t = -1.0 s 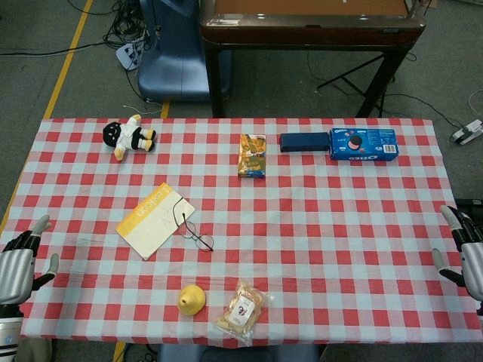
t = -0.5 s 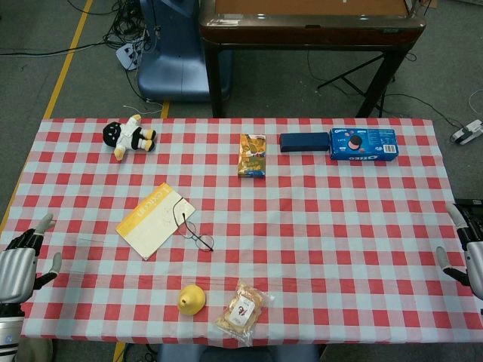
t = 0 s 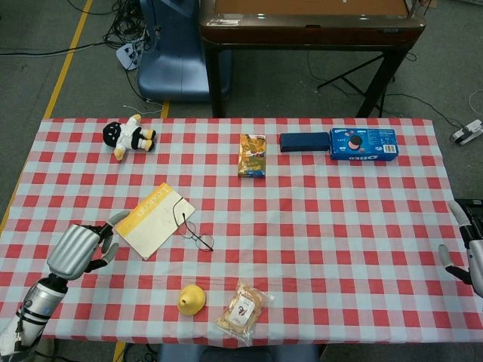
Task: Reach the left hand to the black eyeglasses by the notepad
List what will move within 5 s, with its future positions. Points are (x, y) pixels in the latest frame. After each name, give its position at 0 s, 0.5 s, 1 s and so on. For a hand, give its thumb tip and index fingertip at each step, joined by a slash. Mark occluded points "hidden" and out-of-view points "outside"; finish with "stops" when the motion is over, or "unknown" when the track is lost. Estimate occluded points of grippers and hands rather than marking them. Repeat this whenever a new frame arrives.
left robot hand: (116, 244)/(128, 212) (162, 253)/(181, 233) (176, 253)/(196, 232) (177, 253)/(197, 233) (176, 254)/(195, 233) (168, 249)/(186, 225) (147, 232)/(161, 206) (161, 228)/(176, 202) (170, 238)/(187, 211) (177, 257)/(195, 232) (182, 263)/(202, 238)
right robot hand: (442, 245)/(451, 201) (442, 247)/(450, 202) (443, 247)/(452, 203) (446, 248)/(455, 205) (446, 249)/(456, 205) (448, 251)/(459, 206) (449, 251)/(460, 207) (451, 252)/(462, 208) stops

